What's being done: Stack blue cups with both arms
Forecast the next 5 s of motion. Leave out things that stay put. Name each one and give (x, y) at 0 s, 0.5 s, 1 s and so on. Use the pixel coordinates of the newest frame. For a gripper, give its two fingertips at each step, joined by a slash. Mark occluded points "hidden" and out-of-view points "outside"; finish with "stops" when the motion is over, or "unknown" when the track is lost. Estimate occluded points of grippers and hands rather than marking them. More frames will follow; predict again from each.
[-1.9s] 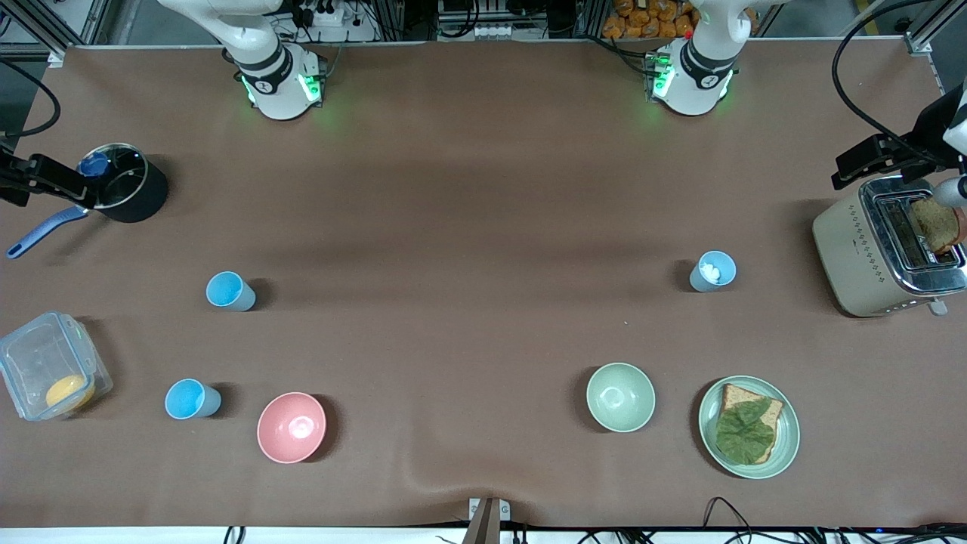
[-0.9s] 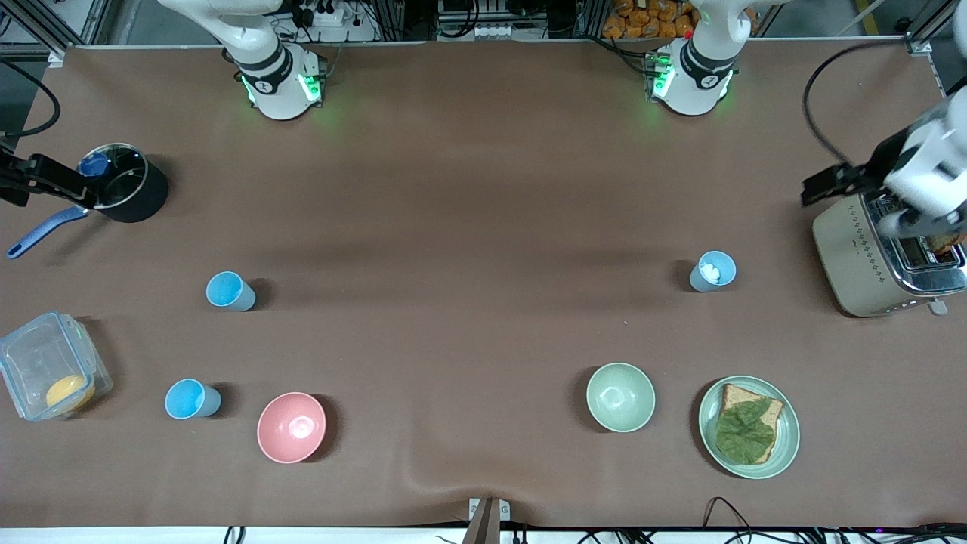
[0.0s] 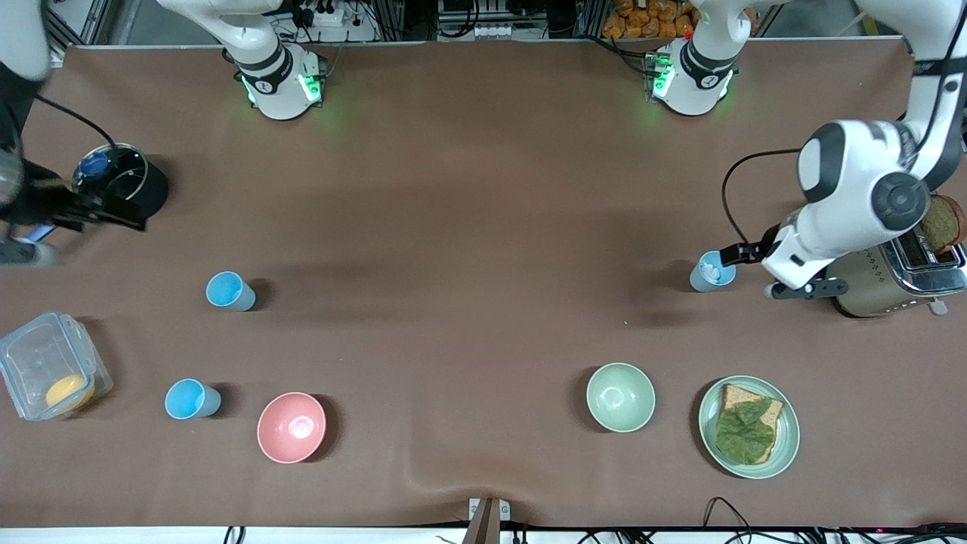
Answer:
pale blue cup with white contents: (713, 270) (713, 270) (713, 270) (713, 270) (713, 274) (679, 269) (600, 255) (512, 233) (467, 222) stops
bright blue cup: (230, 292) (230, 292) (230, 292) (230, 292) (230, 292) (230, 292) (229, 292) (227, 293) (236, 282) (290, 252) (338, 210)
robot's left gripper: (727, 263)/(770, 259) (717, 272)/(752, 269) (722, 274)/(751, 272) (722, 274)/(741, 273) (727, 274)/(729, 274) (700, 271)/(701, 271) (609, 252)/(611, 252) (528, 230)/(529, 230) (480, 218)/(482, 218) (469, 218)/(476, 216) (474, 212)/(509, 199)
robot's right gripper: (84, 225)/(141, 224) (131, 269)/(182, 267) (148, 307)/(193, 308) (178, 297)/(220, 298) (190, 289)/(230, 290) (197, 288)/(235, 288) (214, 291)/(224, 291) (213, 294)/(215, 293) (221, 282)/(222, 283) (272, 258)/(274, 258) (305, 200)/(307, 200)

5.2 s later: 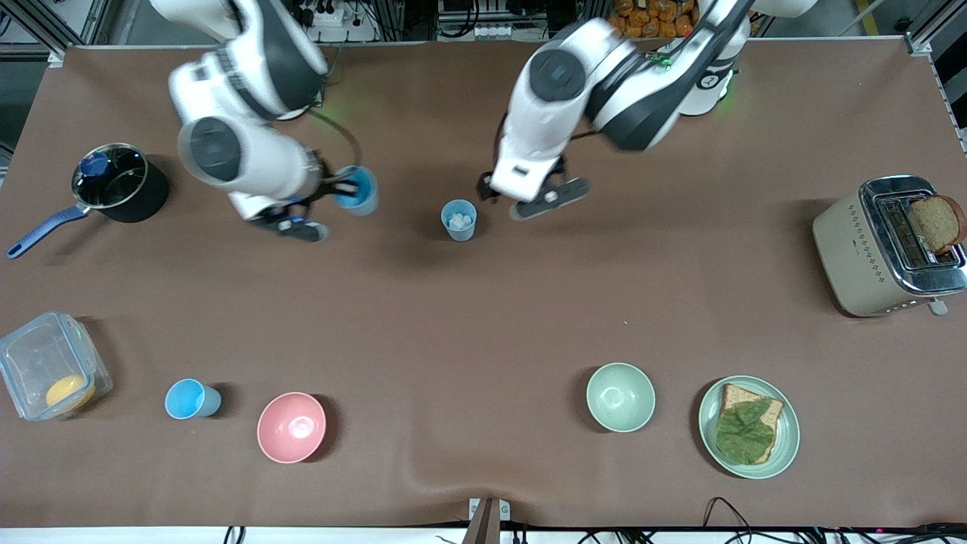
bright blue cup: (355, 190) (419, 193) (444, 201) (449, 206) (455, 209) stops
robot's left gripper: (497, 199)/(540, 182) (628, 215)/(677, 199) (723, 229)/(776, 218) (769, 210)/(826, 201) (828, 204)/(889, 197) (818, 202)/(880, 196) (809, 192)/(872, 188) (818, 185)/(881, 179) (825, 180)/(889, 174) (831, 173)/(897, 167) (837, 169)/(905, 161)
robot's right gripper: (346, 185)/(348, 186) (407, 186)/(409, 187) (432, 194)/(433, 195) (438, 196)/(440, 197) (445, 200)/(446, 201) (441, 193)/(457, 205) (311, 201)/(357, 216) (163, 224)/(212, 228) (95, 192)/(155, 187) (88, 188)/(148, 188) (79, 185)/(142, 184)

